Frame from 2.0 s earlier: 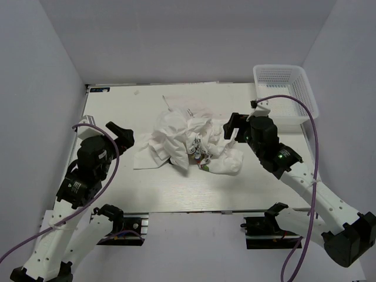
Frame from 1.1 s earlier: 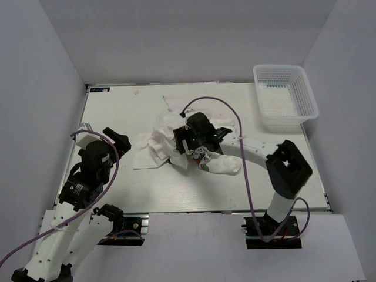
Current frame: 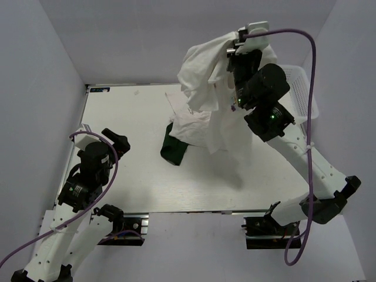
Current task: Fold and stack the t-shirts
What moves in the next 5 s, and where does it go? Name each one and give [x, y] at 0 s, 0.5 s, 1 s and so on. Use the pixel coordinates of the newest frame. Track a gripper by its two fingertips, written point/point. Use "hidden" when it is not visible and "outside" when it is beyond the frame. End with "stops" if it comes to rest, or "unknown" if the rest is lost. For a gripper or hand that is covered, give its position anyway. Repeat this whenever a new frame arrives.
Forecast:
white t-shirt with colorful print: [224, 91] [267, 53] [294, 64] [292, 77] [285, 88] [285, 96] stops
white t-shirt with green sleeves: [196, 127] [196, 127] [196, 127] [196, 127] [196, 127] [196, 127] [196, 127] [196, 127] [195, 127] [196, 117] [194, 112]
robot's left gripper: [109, 149]/[125, 136] [109, 150]/[125, 137] [115, 148]/[133, 138] [125, 139]/[143, 130] [130, 137]/[149, 130] [132, 137]/[151, 131] [141, 146]/[160, 141] [158, 156]/[171, 154] [168, 151]/[168, 151] [154, 109]/[154, 109] [75, 74]/[75, 74]
robot's right gripper: [236, 36]/[238, 36] outside [318, 11]/[319, 12] [311, 27]/[312, 27] [299, 63]/[299, 63] [282, 91]/[297, 95] [267, 75]/[288, 78] [228, 135]/[245, 136] [223, 143]/[233, 144] [233, 111]/[233, 111] [289, 75]/[289, 75]

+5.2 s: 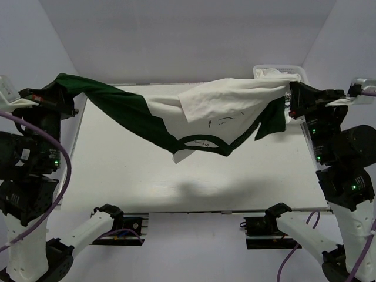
white t-shirt with green sleeves: [192, 113] [191, 124] [190, 135] [189, 145] [189, 144] [189, 139] [187, 130] [184, 131] [186, 152] [188, 154] [189, 157]
robot's left gripper: [65, 73]/[65, 73] [125, 90]/[125, 90] [124, 120]/[141, 114] [146, 158]/[163, 152] [159, 155]/[171, 151] [165, 149]/[165, 149] [145, 88]/[145, 88] [108, 76]/[108, 76] [105, 76]/[105, 76] [154, 80]/[160, 79] [148, 120]/[165, 116]
robot's right gripper: [293, 79]/[293, 79] [245, 107]/[245, 107] [227, 115]/[244, 117] [216, 153]/[233, 152] [211, 163]/[225, 162] [218, 156]/[218, 156] [233, 97]/[233, 97] [256, 94]/[256, 94] [262, 90]/[262, 90] [219, 100]/[220, 99] [216, 111]/[233, 109]

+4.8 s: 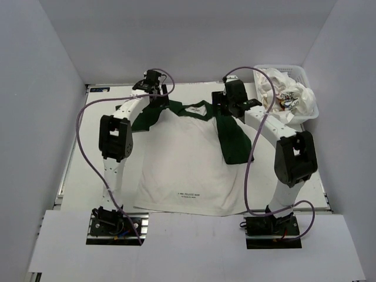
white t-shirt with green sleeves: [189, 157] [189, 157] [189, 157] [188, 156] [184, 155] [184, 155] [185, 153] [186, 148] [185, 150] stops
robot's left gripper: [149, 109]/[165, 106] [153, 150]/[169, 146] [152, 165]/[167, 158] [147, 164]/[162, 156] [137, 166]/[154, 158] [149, 175]/[164, 166] [149, 158]/[163, 147] [144, 120]/[159, 114] [134, 129]/[151, 122] [138, 149]/[154, 142] [135, 149]/[151, 141]
robot's right gripper: [214, 111]/[231, 109] [221, 134]/[238, 133] [227, 155]/[227, 155] [249, 126]/[249, 126] [255, 113]/[273, 116] [214, 131]/[231, 129] [210, 150]/[227, 149] [186, 194]/[202, 186] [193, 154]/[211, 148] [200, 156]/[215, 149] [213, 147]/[230, 144]

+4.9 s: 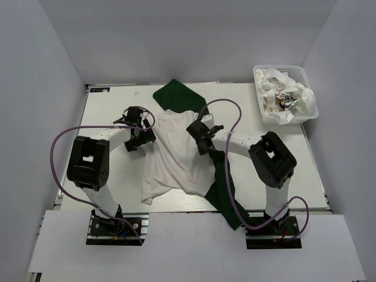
white t-shirt with green sleeves: [186, 152] [189, 149] [189, 149] [188, 149] [188, 148] [188, 146] [187, 146] [188, 146] stops
robot's left gripper: [136, 149]/[152, 142] [131, 148]/[147, 141] [129, 149]/[145, 142] [128, 151]/[144, 144] [126, 150]/[142, 143] [124, 148]/[140, 141] [123, 148]/[139, 141] [121, 148]/[137, 141] [120, 148]/[136, 142] [120, 149]/[137, 142] [120, 157]/[135, 148]
robot's right gripper: [209, 149]/[225, 145] [238, 134]/[255, 137] [224, 127]/[243, 126] [196, 121]/[212, 116] [215, 118]/[230, 114] [239, 112]/[255, 111] [241, 107]/[259, 106] [229, 147]/[246, 143] [262, 148]/[280, 154] [232, 134]/[249, 136] [214, 139]/[230, 138]

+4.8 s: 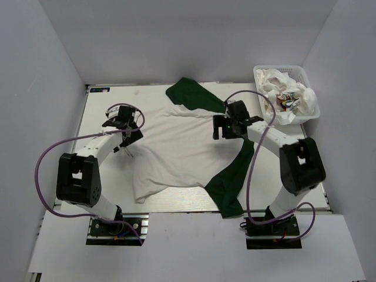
white t-shirt with green sleeves: [189, 146] [188, 138] [188, 126] [188, 122] [188, 122] [188, 122] [185, 123] [183, 126] [182, 127] [183, 130] [184, 140]
robot's left gripper: [119, 148]/[135, 139] [119, 154]/[133, 144] [119, 119]/[134, 113] [119, 152]/[134, 141] [125, 166]/[136, 157] [128, 151]/[128, 151] [117, 140]/[117, 140] [109, 176]/[126, 165] [125, 140]/[140, 130] [128, 149]/[144, 140] [124, 162]/[140, 152]
robot's right gripper: [214, 136]/[230, 135] [217, 142]/[234, 142] [222, 125]/[238, 125] [218, 134]/[235, 131] [214, 167]/[231, 163] [213, 171]/[230, 168] [213, 169]/[230, 166] [214, 171]/[231, 168] [209, 144]/[226, 142] [210, 156]/[226, 154] [221, 173]/[238, 173]

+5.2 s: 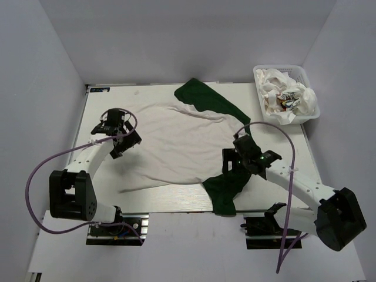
white t-shirt with green sleeves: [184, 146] [184, 146] [183, 143] [183, 138] [184, 137] stops
robot's left gripper: [122, 154]/[138, 143] [123, 133]/[137, 124] [120, 127]/[133, 117] [119, 119]/[132, 109] [112, 138]/[125, 125] [112, 178]/[121, 164] [119, 173]/[119, 173] stops
robot's right gripper: [223, 170]/[241, 170] [202, 100]/[218, 99] [209, 102]/[223, 102] [218, 92]/[232, 96] [202, 100]/[218, 95] [202, 154]/[218, 145] [203, 195]/[217, 182] [216, 211]/[231, 202] [223, 203]/[223, 203] [226, 212]/[239, 213] [209, 199]/[229, 194]

